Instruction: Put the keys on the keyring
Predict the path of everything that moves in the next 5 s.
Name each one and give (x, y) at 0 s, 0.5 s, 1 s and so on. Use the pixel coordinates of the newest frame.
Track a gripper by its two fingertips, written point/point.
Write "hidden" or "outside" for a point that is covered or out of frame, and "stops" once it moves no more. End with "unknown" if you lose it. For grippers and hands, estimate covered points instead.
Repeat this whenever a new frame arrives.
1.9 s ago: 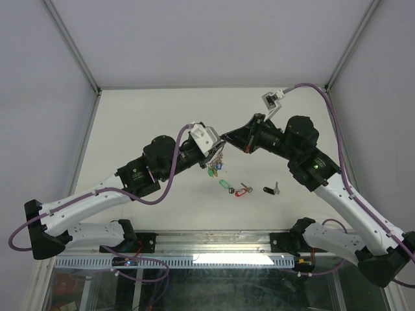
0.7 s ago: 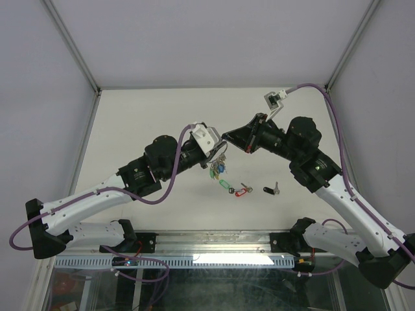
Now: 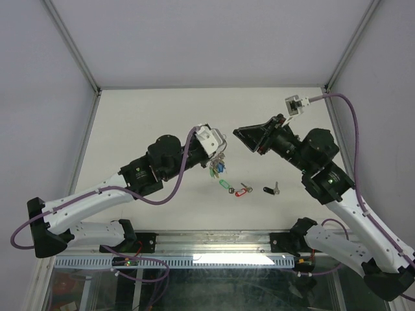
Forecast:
large metal keyring with keys: (219, 154) (217, 156) (216, 159) (215, 161) (215, 161) (214, 161) (215, 161) (215, 161) (212, 161) (213, 162) (208, 167)
robot's left gripper: (224, 139)/(225, 140) (215, 149)/(216, 151) (218, 150)/(218, 151) (218, 149)/(219, 151) (219, 149)/(220, 151) (219, 149)/(220, 151) (219, 147)/(220, 151) (219, 146)/(220, 150) (219, 148)/(219, 150) (219, 150)/(220, 152) (220, 154)/(221, 156)
robot's right gripper: (235, 129)/(238, 128) (247, 128)/(251, 126) (230, 139)/(234, 135) (219, 147)/(222, 143) (217, 146)/(218, 145) (216, 146)/(216, 146) (217, 146)/(217, 146) (218, 146)/(218, 146) (220, 145)/(223, 141) (232, 137)/(237, 134) (244, 148)/(252, 148)

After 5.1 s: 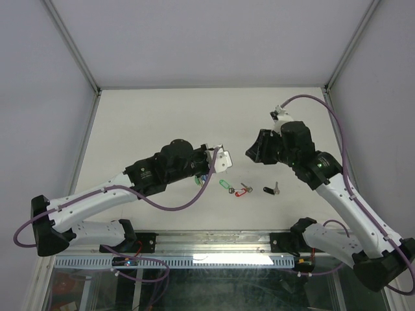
large metal keyring with keys: (206, 168) (206, 170) (203, 170) (203, 170) (202, 171) (202, 171) (202, 171) (202, 172) (203, 178) (204, 181) (204, 181)
key with green tag: (228, 187) (228, 187) (228, 187) (228, 187) (228, 187) (228, 187) (228, 187) (228, 184) (232, 170) (227, 166) (222, 166)
robot's left gripper: (219, 154)/(219, 156) (217, 157)/(217, 159) (211, 156)/(212, 157) (210, 155)/(210, 157) (209, 156)/(210, 158) (209, 156)/(210, 158) (209, 156)/(210, 158) (209, 158)/(210, 159) (214, 165)/(215, 166) (215, 173)/(215, 174) (215, 174)/(215, 176)
robot's right gripper: (247, 152)/(254, 152) (250, 161)/(258, 162) (254, 170)/(261, 171) (235, 182)/(240, 181) (231, 184)/(235, 183) (230, 185)/(233, 184) (229, 187)/(231, 186) (229, 182)/(229, 182) (233, 162)/(233, 162) (227, 156)/(227, 156) (222, 159)/(222, 159)

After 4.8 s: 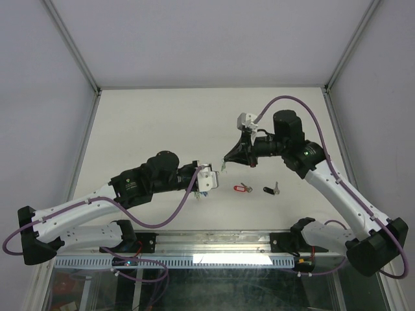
key with green tag: (224, 165) (219, 168) (217, 171) (217, 173) (217, 175) (217, 177) (217, 179) (217, 179) (218, 181) hidden hidden
robot's left gripper: (215, 174)/(215, 176) (215, 175)/(216, 177) (215, 175)/(216, 177) (215, 175)/(216, 177) (215, 176)/(215, 178) (215, 176)/(215, 178) (215, 177)/(215, 179) (214, 177)/(214, 179) (213, 174)/(213, 176) (213, 171)/(213, 172) (212, 166)/(212, 167)
robot's right gripper: (224, 158)/(224, 158) (219, 162)/(219, 162) (216, 166)/(216, 166) (216, 169)/(216, 169) (215, 171)/(215, 171) (217, 174)/(217, 174) (217, 176)/(217, 176) (217, 177)/(217, 177) (219, 179)/(219, 179) (219, 179)/(218, 176) (224, 170)/(225, 162)

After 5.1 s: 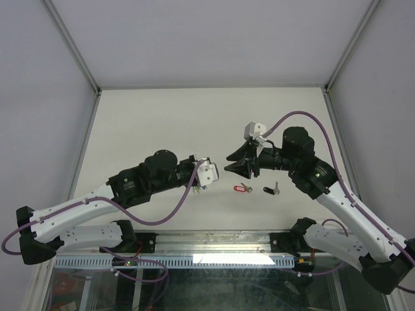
large metal keyring with keys: (202, 177) (201, 170) (202, 172) (203, 172) (202, 173) (204, 173) (212, 162) (224, 149) (221, 160) (218, 163) (214, 165)
key with green tag: hidden (207, 162) (210, 164) (209, 166) (208, 166) (209, 167) (212, 170) (221, 144) (219, 170) (214, 173) (210, 175)
robot's left gripper: (211, 165)/(212, 166) (207, 159)/(207, 161) (207, 159)/(208, 160) (208, 160)/(209, 162) (208, 161)/(208, 163) (207, 159)/(208, 163) (202, 151)/(204, 163) (198, 142)/(202, 156) (205, 143)/(210, 162) (212, 155)/(213, 165) (212, 160)/(213, 162)
robot's right gripper: (224, 167)/(226, 159) (223, 171)/(225, 164) (212, 167)/(213, 160) (209, 169)/(210, 163) (206, 169)/(206, 165) (208, 165)/(208, 165) (221, 157)/(221, 157) (233, 145)/(233, 145) (230, 156)/(230, 156) (222, 162)/(222, 162) (218, 164)/(219, 161)

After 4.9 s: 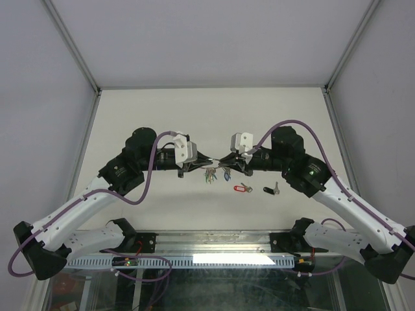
large metal keyring with keys: (215, 166) (212, 162) (211, 160) stops
robot's right gripper: (218, 162)/(218, 162) (227, 166)/(231, 155) (225, 165)/(228, 157) (226, 159)/(228, 154) (226, 157)/(229, 151) (225, 155)/(229, 148) (222, 152)/(226, 145) (224, 157)/(228, 149) (220, 159)/(222, 152) (220, 157)/(222, 152) (218, 161)/(220, 155)

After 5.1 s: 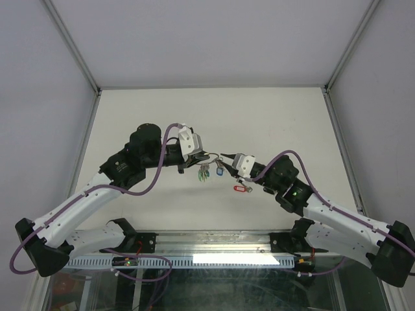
large metal keyring with keys: (209, 161) (208, 161) (210, 161) (223, 157) (232, 163) (224, 166) (234, 178) stops
key with green tag: (203, 173) (204, 172) (208, 173) (226, 169) (232, 174) (219, 177) (235, 187) (238, 184) (228, 193) hidden hidden
robot's left gripper: (209, 156)/(210, 157) (210, 156)/(210, 157) (210, 154)/(211, 155) (212, 147)/(214, 158) (223, 151)/(226, 170) (214, 151)/(220, 167) (217, 158)/(225, 175) (223, 158)/(232, 178) (230, 158)/(236, 175) (236, 172)/(237, 175) (234, 172)/(235, 173)
robot's right gripper: (217, 160)/(219, 155) (216, 157)/(217, 157) (221, 155)/(221, 155) (232, 151)/(232, 151) (230, 154)/(230, 154) (231, 156)/(231, 156) (241, 171)/(241, 171) (239, 173)/(239, 173) (237, 177)/(237, 177) (238, 179)/(238, 179) (237, 167)/(243, 161)

